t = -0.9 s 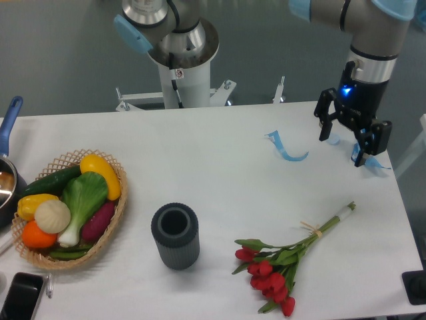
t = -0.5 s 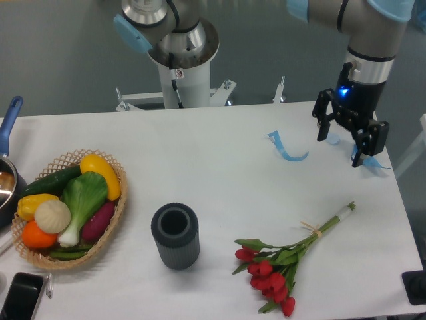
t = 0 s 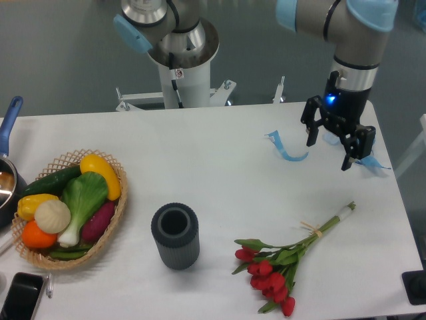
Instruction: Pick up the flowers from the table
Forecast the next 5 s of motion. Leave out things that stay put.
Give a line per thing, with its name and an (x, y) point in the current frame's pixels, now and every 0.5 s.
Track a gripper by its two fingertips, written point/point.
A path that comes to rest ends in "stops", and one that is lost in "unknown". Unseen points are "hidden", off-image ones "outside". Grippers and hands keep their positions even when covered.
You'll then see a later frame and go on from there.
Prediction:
gripper: (344, 167)/(311, 146) (332, 179)/(297, 158) (317, 208)/(284, 186) (313, 229)/(282, 204) (311, 241)/(282, 216) (311, 255)/(280, 232) (313, 261)/(282, 237) (314, 262)/(285, 238) (304, 261)/(282, 242) (297, 255)/(288, 247) (298, 253)/(295, 251)

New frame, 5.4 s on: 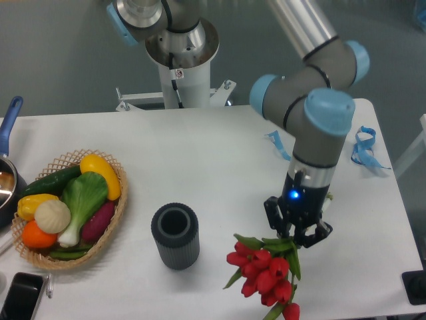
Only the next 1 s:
bouquet of red tulips: (278, 257) (247, 241) (233, 228)
gripper: (288, 252)/(284, 250) (257, 240)/(252, 238) (242, 226)/(237, 223)

